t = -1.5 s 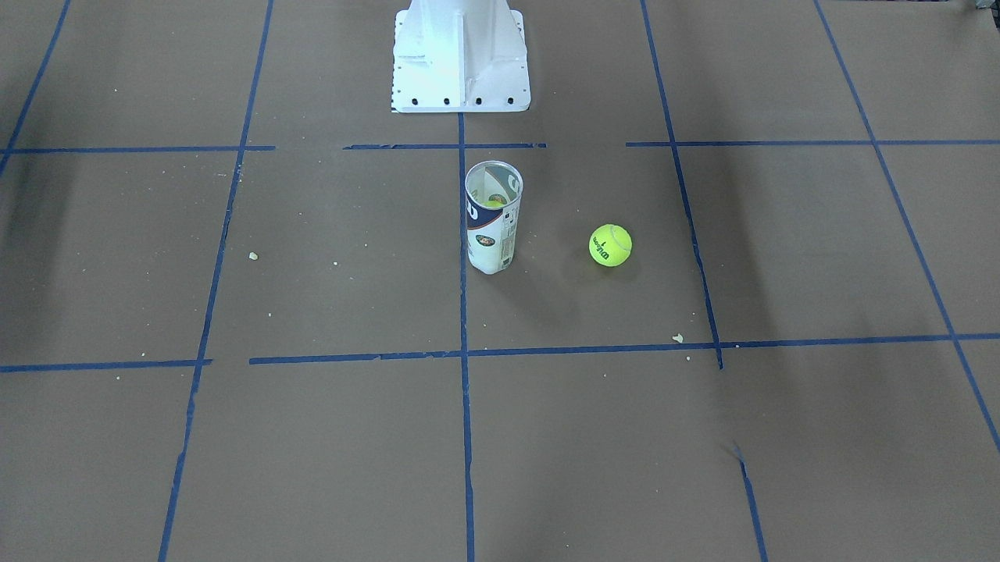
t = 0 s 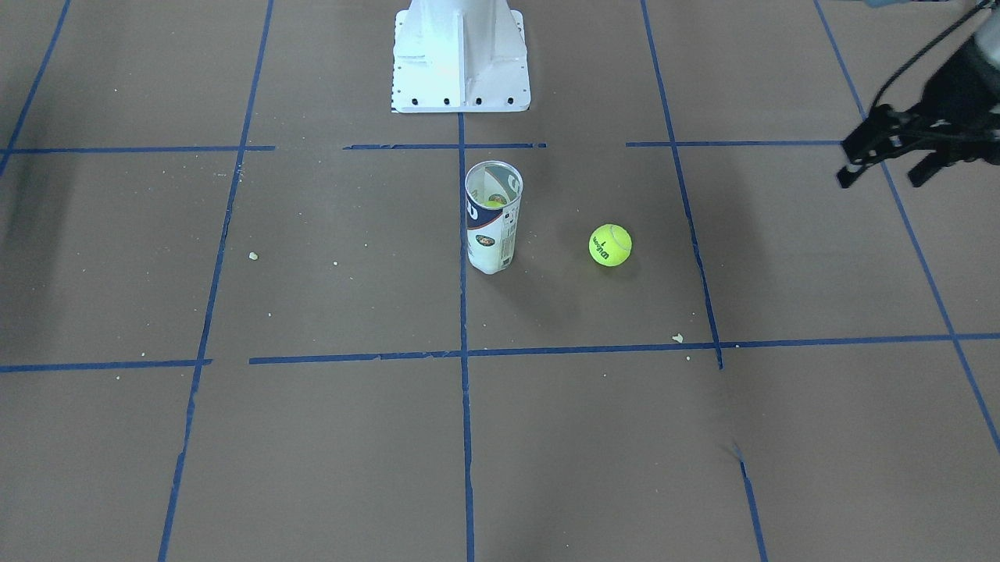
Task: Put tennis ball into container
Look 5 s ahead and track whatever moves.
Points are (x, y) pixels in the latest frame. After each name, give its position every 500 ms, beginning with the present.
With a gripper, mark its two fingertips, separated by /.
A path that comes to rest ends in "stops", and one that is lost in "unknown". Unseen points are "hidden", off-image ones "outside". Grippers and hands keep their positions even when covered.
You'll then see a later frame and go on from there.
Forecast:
yellow tennis ball: (609, 245) (609, 245) (609, 245) (609, 245) (609, 245) (610, 245) (614, 239) (581, 208) (548, 176) (518, 155) (503, 170)
robot's left gripper: (891, 181)/(825, 178) (741, 208)/(678, 207) (670, 229)/(614, 229) (639, 231)/(587, 232) (635, 243)/(584, 243) (633, 245)/(584, 245) (635, 233)/(600, 233) (689, 176)/(647, 179) (623, 126)/(577, 131) (534, 134)/(489, 141) (519, 150)/(476, 157)

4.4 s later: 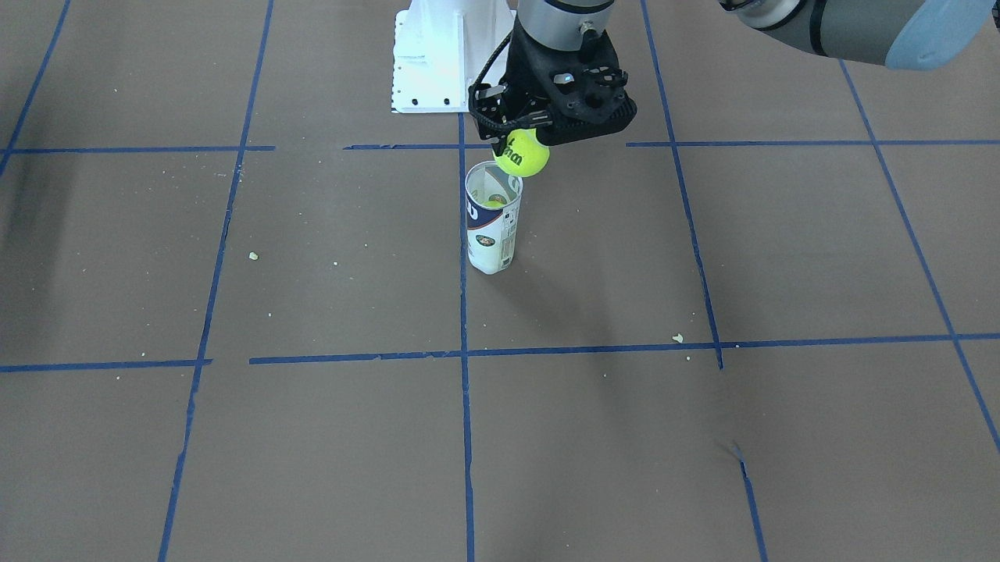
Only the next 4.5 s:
yellow tennis ball: (522, 151) (505, 169) (500, 170) (495, 183) (492, 197) stops
robot's left gripper: (545, 126)/(499, 133) (521, 149)/(477, 156) (519, 150)/(475, 156) (541, 128)/(473, 134) (629, 140)/(556, 142) (847, 197)/(768, 191) outside/(971, 238) outside outside outside

